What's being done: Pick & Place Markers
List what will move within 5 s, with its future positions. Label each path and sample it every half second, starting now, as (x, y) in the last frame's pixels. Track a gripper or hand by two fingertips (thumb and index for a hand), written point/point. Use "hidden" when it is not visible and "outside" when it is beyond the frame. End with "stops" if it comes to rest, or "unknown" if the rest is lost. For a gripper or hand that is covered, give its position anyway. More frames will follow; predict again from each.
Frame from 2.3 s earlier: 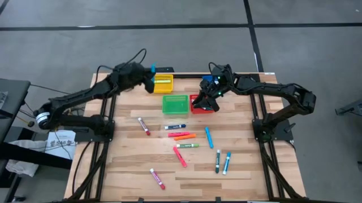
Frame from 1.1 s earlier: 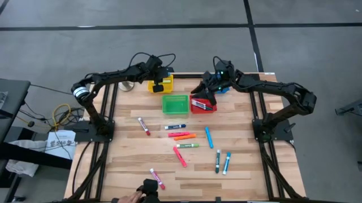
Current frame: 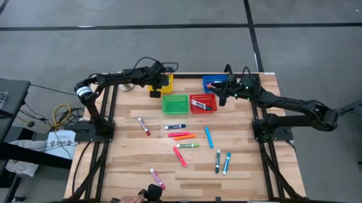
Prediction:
robot's left gripper: (163, 82)/(162, 84) (161, 86)/(160, 88) (162, 85)/(161, 89) (164, 81)/(165, 86) (177, 117)/(176, 121) (181, 129)/(180, 134) (179, 133)/(179, 138) (178, 132)/(178, 136) (176, 133)/(176, 137) (176, 133)/(176, 136) (176, 128)/(176, 130)

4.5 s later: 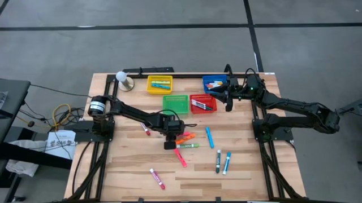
pink highlighter: (180, 134) (179, 129) (164, 83) (161, 75) (160, 76) (161, 82) hidden hidden hidden hidden hidden
operator's hand: outside outside outside (132, 200)/(129, 192) (136, 196)/(133, 189) (140, 195)/(137, 188) outside outside outside outside outside
robot's left gripper: (176, 133)/(176, 136) (176, 128)/(176, 130) (161, 85)/(162, 87) (155, 70)/(156, 72) (156, 74)/(156, 76) (160, 82)/(159, 84) (159, 83)/(159, 85) (160, 83)/(159, 87) (166, 83)/(167, 88) (179, 115)/(179, 121) (182, 133)/(182, 138)

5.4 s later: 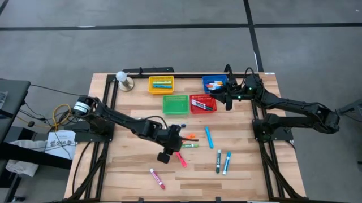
coral pink highlighter: (180, 157) (180, 157) (180, 157) (180, 156) (181, 155) (182, 153) (183, 151) (180, 124) (174, 80) (169, 81) (164, 83)
robot's left gripper: (181, 146)/(179, 151) (180, 151)/(178, 155) (181, 152)/(178, 156) (180, 154)/(177, 158) (180, 154)/(178, 158) (179, 156)/(177, 158) (179, 155)/(178, 157) (181, 122)/(181, 125) (170, 80)/(170, 82) (164, 75)/(164, 78) (159, 82)/(159, 84)

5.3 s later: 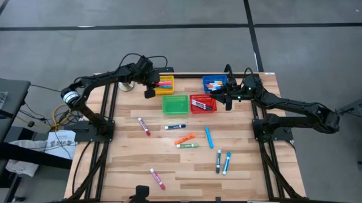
orange highlighter: (185, 139) (185, 139) (185, 139) (185, 139) (185, 139) (185, 139) (185, 139) (185, 139) (183, 132) (179, 114) (174, 97)
robot's left gripper: (159, 84)/(159, 86) (159, 88)/(159, 89) (160, 86)/(160, 90) (169, 89)/(169, 94) (182, 117)/(182, 123) (194, 130)/(195, 135) (189, 138)/(190, 143) (187, 136)/(188, 141) (185, 138)/(186, 143) (185, 139)/(186, 141) (187, 117)/(188, 120)

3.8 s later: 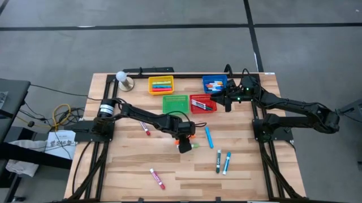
orange highlighter: (185, 139) (180, 121) (176, 104) (171, 86) (168, 82) (164, 78) (162, 78) (162, 85) stops
robot's left gripper: (187, 137)/(188, 142) (185, 138)/(186, 142) (187, 130)/(187, 133) (171, 86)/(173, 88) (164, 66)/(166, 69) (164, 65)/(164, 67) (163, 79)/(164, 81) (163, 85)/(163, 86) stops

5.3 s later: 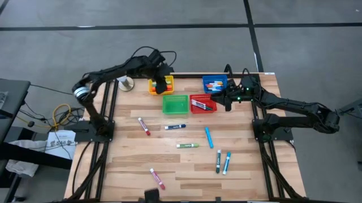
blue highlighter: (209, 138) (209, 138) (209, 138) (209, 138) (209, 138) (209, 137) (209, 137) (200, 131) (183, 115) (175, 106) (174, 105)
robot's left gripper: (166, 80)/(167, 85) (178, 96)/(178, 101) (173, 106)/(175, 110) (161, 103)/(163, 107) (156, 102)/(158, 106) (157, 101)/(159, 105) (157, 101)/(159, 105) (157, 101)/(159, 105) (162, 105)/(163, 109) (164, 100)/(164, 106) (170, 98)/(169, 104)
robot's right gripper: (210, 98)/(210, 96) (210, 113)/(209, 110) (212, 129)/(210, 125) (214, 138)/(215, 135) (207, 142)/(210, 140) (207, 138)/(210, 135) (208, 140)/(211, 138) (204, 137)/(204, 137) (181, 114)/(181, 113) (174, 109)/(174, 108) (173, 106)/(173, 105)

